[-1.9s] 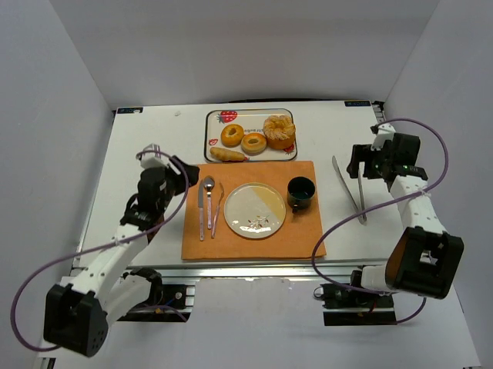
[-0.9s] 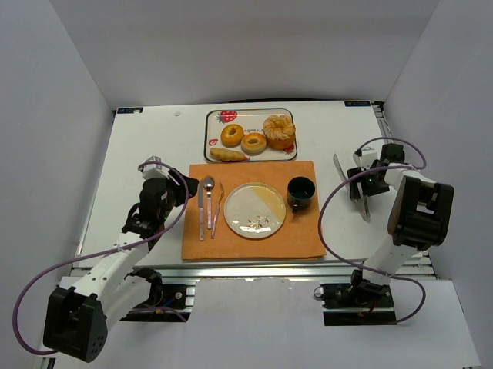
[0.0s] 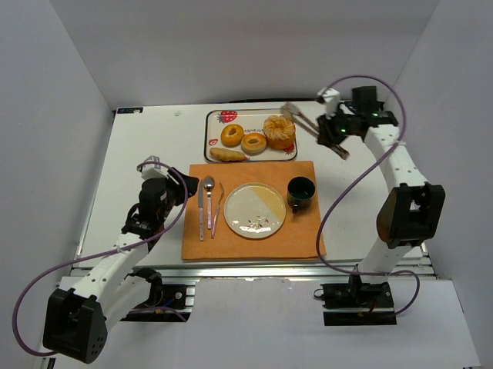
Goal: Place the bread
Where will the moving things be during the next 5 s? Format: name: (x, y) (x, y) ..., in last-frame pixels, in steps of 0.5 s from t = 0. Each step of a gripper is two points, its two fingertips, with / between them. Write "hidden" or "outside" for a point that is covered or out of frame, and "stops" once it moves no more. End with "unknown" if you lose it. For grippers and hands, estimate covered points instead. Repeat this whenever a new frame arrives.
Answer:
metal tongs: (314, 131) (279, 145) (278, 146) (276, 148) (277, 145) (287, 186) (289, 200) (284, 172) (298, 147) stops
golden bagel with pale sides: (253, 144) (253, 144) (253, 144) (253, 144) (250, 134) (254, 180) (256, 199) stops
robot's right gripper: (319, 141)/(325, 136) (282, 153)/(287, 145) (280, 151)/(284, 142) (281, 156)/(285, 147) (283, 149)/(284, 147) (297, 200)/(297, 197) (296, 208)/(297, 197) (290, 183)/(292, 172) (298, 155)/(302, 146) (300, 145)/(305, 134) (302, 148)/(306, 137)

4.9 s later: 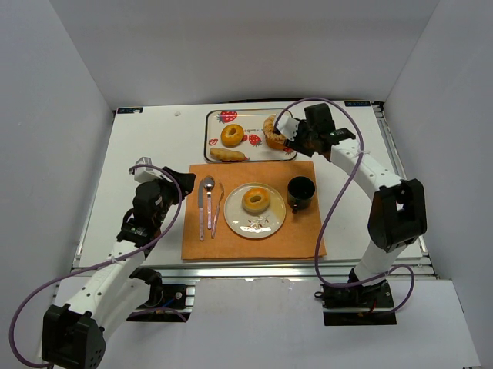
metal tongs: (299, 144) (297, 146) (295, 167) (294, 189) (294, 200) (293, 205) (293, 207) (293, 208) (294, 209) (295, 213) (300, 218)
large round seeded bread: (279, 132) (279, 132) (270, 157) (260, 182) (261, 193) (258, 197) (258, 198) (259, 199) (260, 202) (262, 207) (263, 210)
robot's right gripper: (302, 147)/(307, 135) (305, 148)/(308, 139) (305, 141)/(306, 138) (305, 195)/(306, 191) (305, 203)/(305, 199) (302, 213)/(304, 201) (302, 215)/(303, 201) (303, 218)/(304, 203) (303, 216)/(304, 201) (306, 221)/(307, 208) (309, 226)/(310, 213)

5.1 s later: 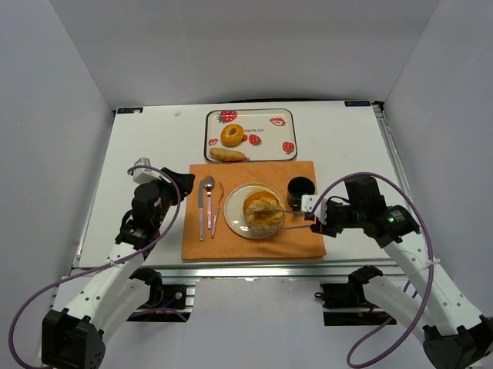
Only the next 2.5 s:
metal tongs: (300, 219) (302, 221) (304, 220) (309, 203) (342, 188) (351, 184)
robot's left gripper: (183, 181)/(193, 174) (183, 181)/(193, 174) (183, 181)/(193, 174) (183, 181)/(193, 174) (192, 178)/(198, 174) (217, 192)/(227, 190)
robot's right gripper: (310, 227)/(311, 213) (310, 228)/(311, 215) (311, 228)/(311, 215) (310, 205)/(311, 200) (353, 179)/(355, 178) (347, 194)/(363, 192)

